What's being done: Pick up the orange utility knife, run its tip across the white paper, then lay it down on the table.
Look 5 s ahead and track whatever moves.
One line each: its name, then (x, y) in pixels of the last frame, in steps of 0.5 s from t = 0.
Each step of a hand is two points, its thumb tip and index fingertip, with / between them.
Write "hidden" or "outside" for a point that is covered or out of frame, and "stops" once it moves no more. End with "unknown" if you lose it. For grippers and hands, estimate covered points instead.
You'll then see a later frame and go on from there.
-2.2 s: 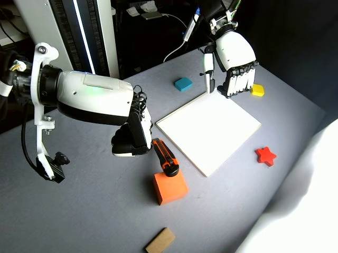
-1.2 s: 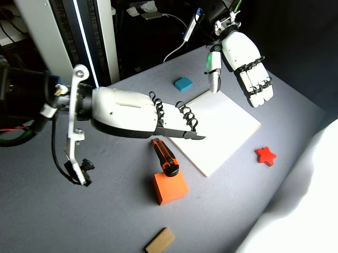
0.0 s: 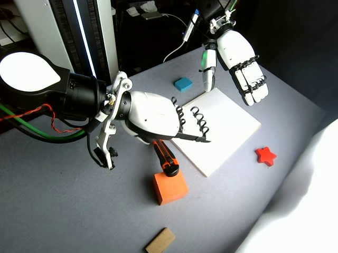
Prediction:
orange and black utility knife: (166, 158) (166, 158) (166, 158) (166, 158) (165, 157) (162, 154) (160, 151) (160, 148) (165, 142) (186, 134) (203, 123)
orange cube: (171, 187) (171, 187) (171, 187) (171, 187) (169, 188) (162, 190) (154, 193) (150, 194) stops
left robot hand: (155, 142)/(202, 124) (151, 149)/(198, 134) (149, 157)/(193, 144) (153, 164)/(194, 151) (156, 165)/(194, 153) (157, 163)/(185, 153) (158, 161)/(175, 153) (160, 158)/(172, 151) (164, 152)/(178, 147) (187, 152)/(195, 139) (208, 139)/(211, 129)

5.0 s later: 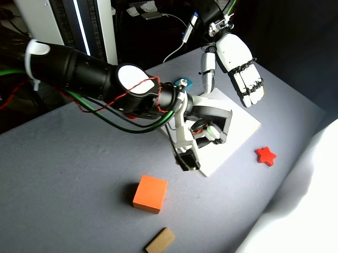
orange and black utility knife: (203, 123) (214, 121) (208, 120) (206, 123) (203, 125) (193, 130) (179, 132) (158, 138) (147, 147) (146, 151) (144, 153)
left robot hand: (208, 139)/(211, 129) (220, 138)/(224, 128) (215, 137)/(218, 125) (215, 137)/(218, 127) (213, 140)/(217, 130) (203, 146)/(209, 135) (185, 147)/(194, 138) (158, 147)/(171, 141) (144, 153)/(156, 149) (142, 151)/(161, 149) (139, 143)/(171, 143)
right robot hand: (208, 93)/(247, 107) (215, 95)/(256, 107) (229, 96)/(268, 104) (231, 96)/(271, 104) (232, 96)/(272, 103) (231, 95)/(271, 103) (225, 96)/(265, 106) (206, 99)/(244, 114) (183, 101)/(221, 121) stops

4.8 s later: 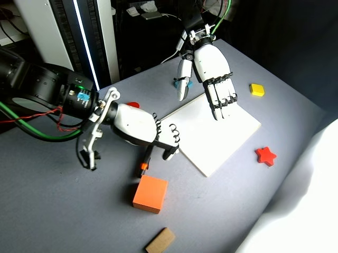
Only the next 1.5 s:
orange and black utility knife: (147, 154) (140, 153) (136, 153) (136, 153)
left robot hand: (143, 147)/(170, 147) (132, 138)/(160, 140) (106, 141)/(115, 146) (79, 153)/(74, 160)
right robot hand: (181, 100)/(218, 120) (180, 100)/(213, 119) (178, 100)/(198, 112) (178, 100)/(190, 104)

